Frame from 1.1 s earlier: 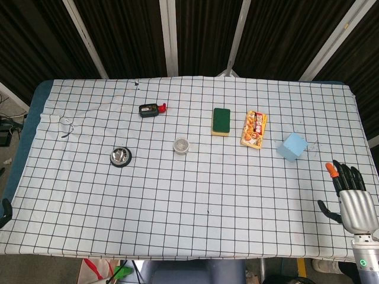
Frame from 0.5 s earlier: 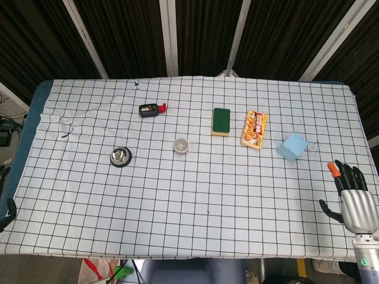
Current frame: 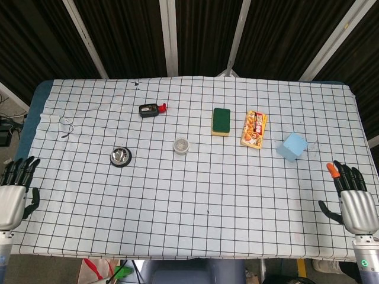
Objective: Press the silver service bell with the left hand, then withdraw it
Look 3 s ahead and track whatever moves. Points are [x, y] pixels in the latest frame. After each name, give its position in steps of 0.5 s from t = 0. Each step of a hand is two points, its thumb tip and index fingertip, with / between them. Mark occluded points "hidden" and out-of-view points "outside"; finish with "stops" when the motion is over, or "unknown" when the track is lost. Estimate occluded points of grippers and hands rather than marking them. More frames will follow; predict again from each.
left robot hand: [36, 189]/[39, 160] [74, 166]/[81, 141] [107, 156]/[115, 135] [124, 160]/[132, 142] [126, 159]/[134, 140] [87, 165]/[93, 140] [38, 185]/[39, 155]
right robot hand: [320, 202]/[329, 164] [322, 201]/[331, 164] [323, 201]/[333, 164] [326, 201]/[337, 163] [327, 201]/[339, 163] [325, 201]/[336, 164] [323, 202]/[333, 165]

